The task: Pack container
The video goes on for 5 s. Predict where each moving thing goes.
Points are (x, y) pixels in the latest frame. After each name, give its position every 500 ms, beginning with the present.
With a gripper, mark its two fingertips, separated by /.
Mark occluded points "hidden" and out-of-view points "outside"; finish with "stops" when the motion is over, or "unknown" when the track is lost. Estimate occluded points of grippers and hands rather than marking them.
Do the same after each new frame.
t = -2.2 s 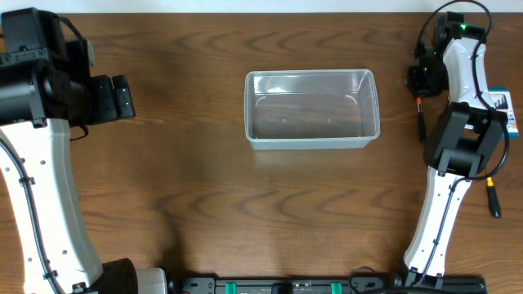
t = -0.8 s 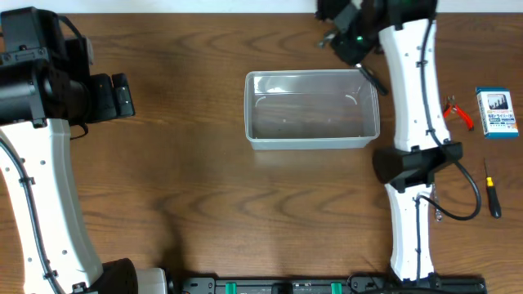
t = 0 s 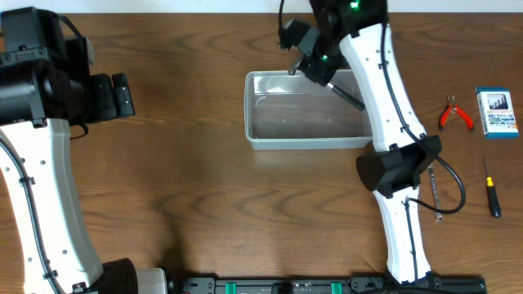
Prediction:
small hammer with orange and black handle: (327, 84) (324, 102) (318, 103) (314, 112) (311, 123) stops
robot's right gripper: (312, 76)/(313, 74) (310, 97)/(311, 96) (303, 98)/(304, 96) (297, 111)/(298, 109) (297, 115)/(299, 111) (289, 120)/(305, 96) (346, 68)/(388, 44) (420, 87)/(470, 82) (447, 78)/(490, 92) (433, 82)/(470, 98) (435, 90)/(472, 105)

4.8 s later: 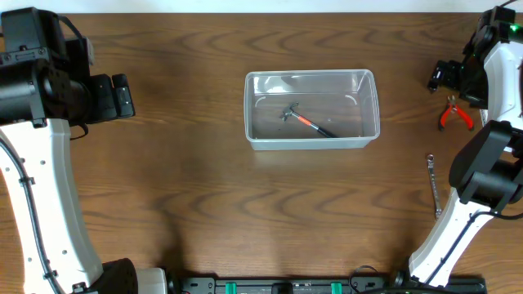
robot's right gripper: (433, 90)/(471, 105) (425, 96)/(460, 110) (429, 99)/(464, 113) (432, 100)/(467, 113) (432, 99)/(467, 112) (430, 101)/(464, 114) (427, 106)/(461, 119) (425, 104)/(458, 118) (421, 106)/(454, 120) (424, 107)/(450, 118) (430, 109)/(448, 117)

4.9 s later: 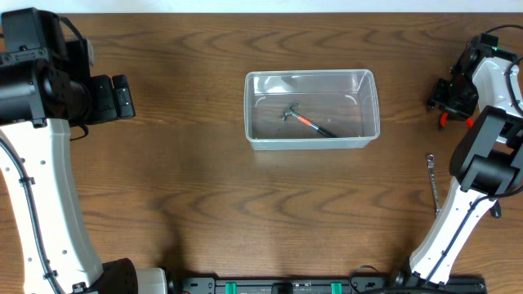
red-handled pliers: (455, 114) (455, 114) (455, 114) (455, 114) (455, 114) (451, 109) (427, 78) (371, 72) (330, 83) (314, 94) (310, 104)
robot's right gripper: (429, 109)/(448, 117) (431, 109)/(447, 117) (434, 111)/(446, 117) (437, 113)/(445, 117) (441, 115)/(443, 117) (445, 117)/(447, 118) (435, 83)/(437, 83) (355, 75)/(357, 74) (311, 90)/(313, 88) (308, 103)/(309, 101) (303, 118)/(308, 114)

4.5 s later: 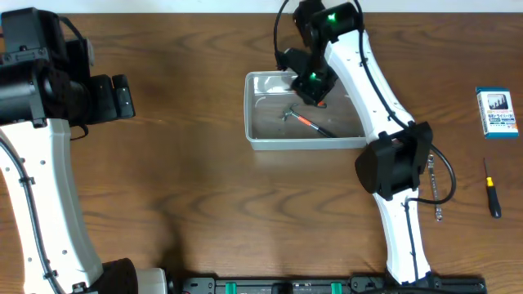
red-handled pliers: (314, 94) (310, 104) (306, 114) (303, 122) stops
robot's right gripper: (308, 103)/(309, 101) (303, 118)/(308, 114) (301, 123)/(310, 114) (311, 84)/(346, 66) (425, 50)/(473, 48) (489, 55)/outside (508, 75)/outside (486, 96)/outside (491, 104)/outside (490, 102)/outside (482, 111)/(519, 115)

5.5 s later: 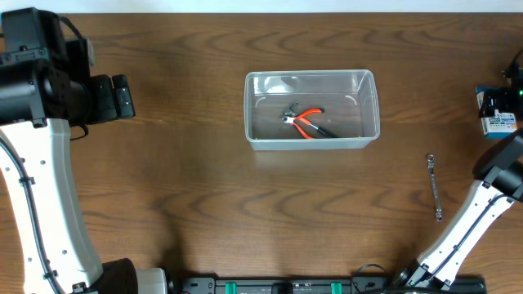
blue and white box: (497, 112) (497, 112) (497, 112) (497, 112) (497, 112) (494, 111) (492, 111) (488, 110) (476, 102) (467, 65) (409, 52)
robot's right gripper: (481, 115)/(517, 119) (485, 118)/(521, 123) (483, 117)/(518, 122) (483, 118)/(518, 121) (481, 124)/(516, 127) (480, 119)/(515, 121) (473, 113)/(505, 113) (475, 113)/(503, 113) (464, 106)/(490, 105) (449, 71)/(479, 63) (404, 31)/(437, 10)

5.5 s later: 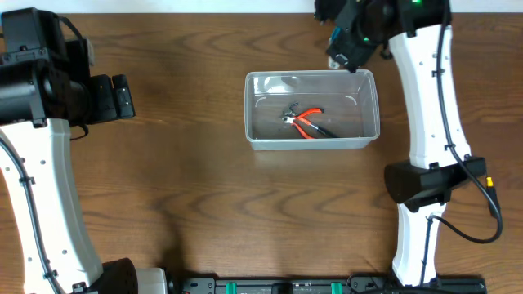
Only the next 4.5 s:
blue and white box: (338, 47) (327, 67) (326, 96) (323, 98) (320, 100) (317, 102) (317, 104) stops
robot's right gripper: (334, 57)/(357, 27) (323, 78)/(341, 49) (323, 106)/(338, 83) (323, 116)/(337, 94) (318, 115)/(334, 90) (313, 114)/(328, 87) (304, 116)/(323, 84) (319, 107)/(345, 80) (312, 116)/(338, 93) (307, 123)/(331, 102)

